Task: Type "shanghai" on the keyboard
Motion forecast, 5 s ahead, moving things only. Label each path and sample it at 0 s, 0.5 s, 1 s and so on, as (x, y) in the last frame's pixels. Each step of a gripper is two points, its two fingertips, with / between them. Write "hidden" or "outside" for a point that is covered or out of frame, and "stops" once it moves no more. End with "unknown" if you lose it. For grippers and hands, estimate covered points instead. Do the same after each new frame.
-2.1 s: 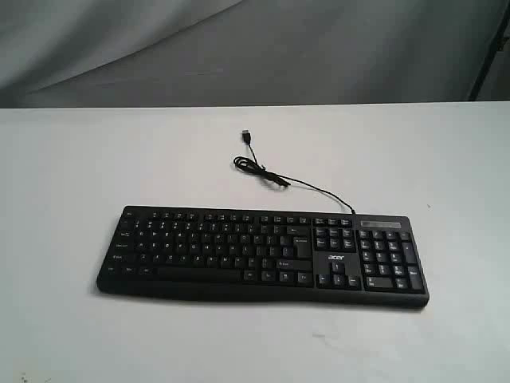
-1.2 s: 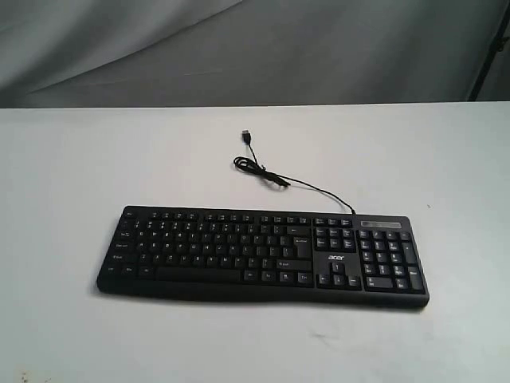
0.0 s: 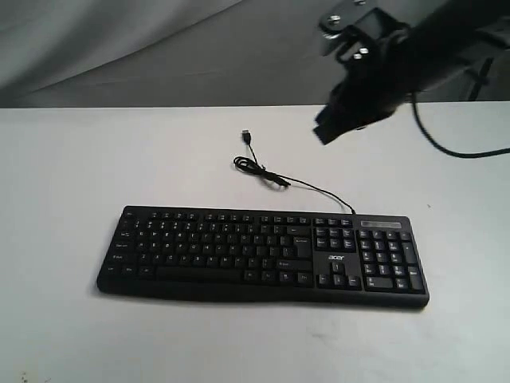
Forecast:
robot's right gripper: (313, 121)/(313, 121) (149, 211)/(149, 211) (144, 236)/(144, 236) (146, 240)/(146, 240) (146, 211)/(146, 211) (207, 231)/(207, 231) (204, 239)/(204, 239) (202, 235)/(202, 235) (203, 241)/(203, 241) (138, 226)/(138, 226) (133, 235)/(133, 235)

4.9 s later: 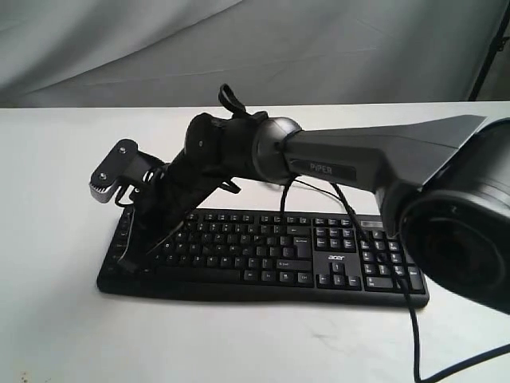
robot's right gripper: (133, 233)/(133, 233) (132, 238)/(132, 238) (133, 241)/(133, 241) (148, 213)/(148, 213) (205, 241)/(205, 241) (204, 251)/(204, 251) (205, 255)/(205, 255) (181, 223)/(181, 223) (185, 234)/(185, 234) (189, 244)/(189, 244) (187, 226)/(187, 226)

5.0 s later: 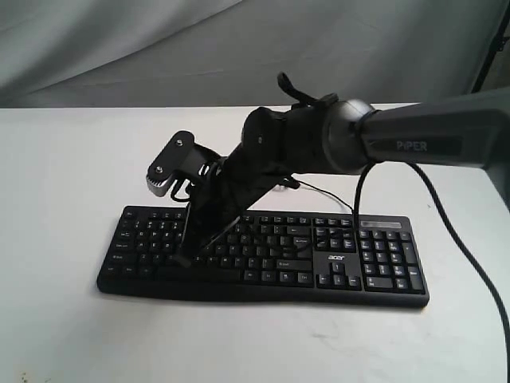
robot's right gripper: (189, 227)/(189, 227) (199, 233)/(199, 233) (196, 229)/(196, 229) (130, 227)/(130, 227) (131, 230)/(131, 230) (136, 239)/(136, 239) (136, 239)/(136, 239) (177, 221)/(177, 221) (218, 220)/(218, 220) (225, 225)/(225, 225) (228, 234)/(228, 234)

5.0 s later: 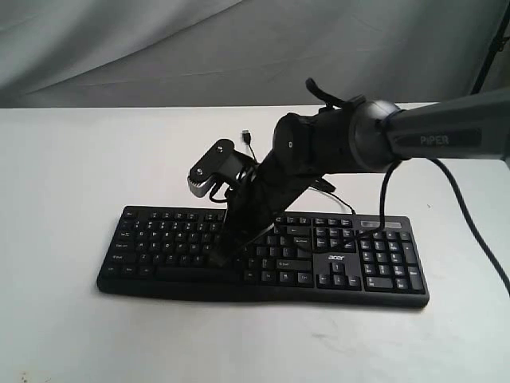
robot's right gripper: (228, 234)/(228, 234) (227, 231)/(227, 231) (226, 230)/(226, 230) (224, 179)/(224, 179) (293, 181)/(293, 181) (300, 135)/(300, 135) outside outside stops

